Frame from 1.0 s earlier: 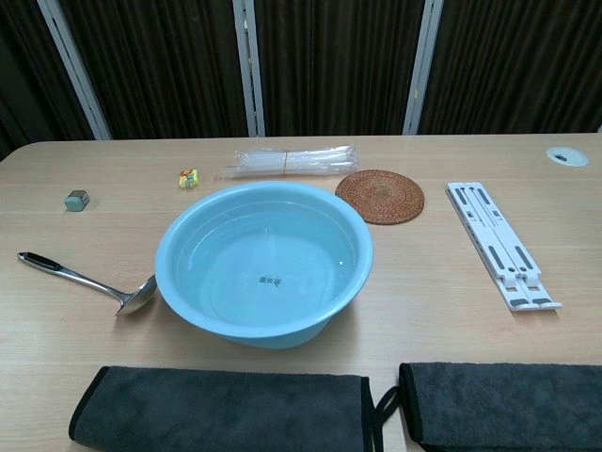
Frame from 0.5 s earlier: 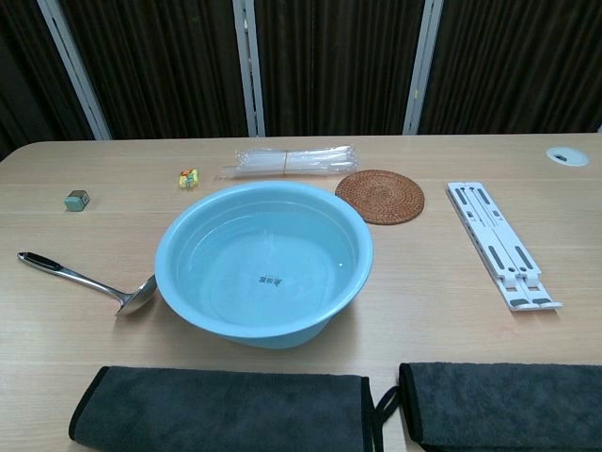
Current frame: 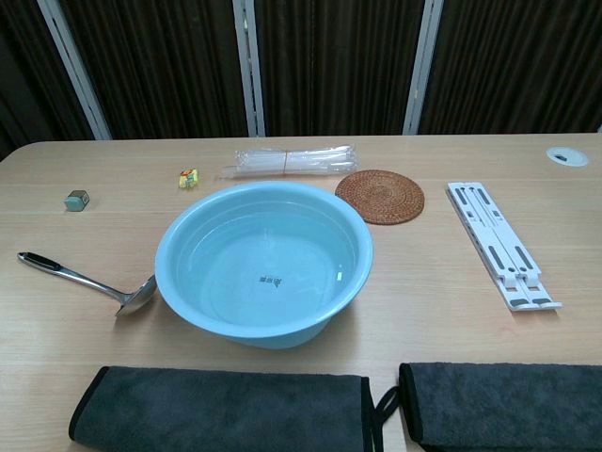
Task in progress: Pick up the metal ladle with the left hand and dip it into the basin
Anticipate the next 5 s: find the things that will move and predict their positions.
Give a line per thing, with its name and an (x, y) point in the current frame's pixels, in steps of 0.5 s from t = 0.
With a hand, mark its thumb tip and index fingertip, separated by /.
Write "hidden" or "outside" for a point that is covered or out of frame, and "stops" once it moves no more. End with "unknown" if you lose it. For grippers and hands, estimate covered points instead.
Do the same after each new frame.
metal ladle with black handle: (92, 283) (92, 283) (92, 283) (92, 283) (90, 285) (88, 286) (86, 287) (84, 287) (80, 288) (74, 287) (67, 281)
left robot hand: outside (0, 254)/(17, 233) (32, 269)/(53, 250) (46, 277)/(64, 260) (49, 281)/(62, 267) (47, 282)/(57, 272) (45, 281)/(52, 272) (38, 275)/(45, 266) (23, 268)/(31, 258) (9, 260)/(16, 250) (2, 247)/(3, 238)

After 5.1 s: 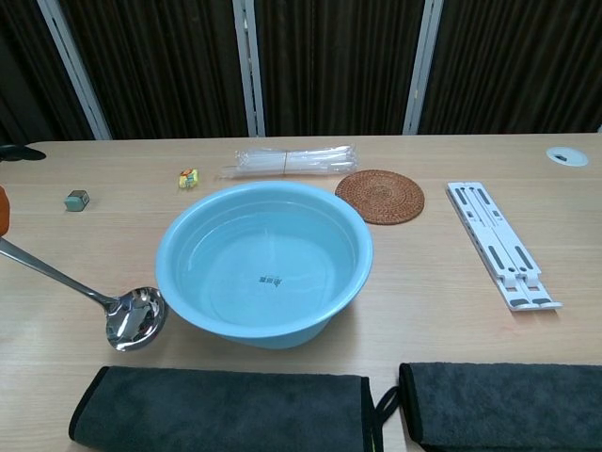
metal ladle with black handle: (66, 280) (68, 301) (79, 319) (79, 265) (92, 237) (113, 205) (151, 219) (185, 225) (208, 239) (211, 231) (199, 201)
left robot hand: (0, 245)/(0, 235) (0, 261)/(1, 250) (0, 273)/(11, 263) (0, 220)/(2, 209) (11, 206)/(23, 196) (43, 186)/(51, 176) (99, 205)/(104, 196) (134, 210)/(139, 200) (157, 221)/(163, 211) (158, 214)/(164, 203) (144, 186)/(150, 176)

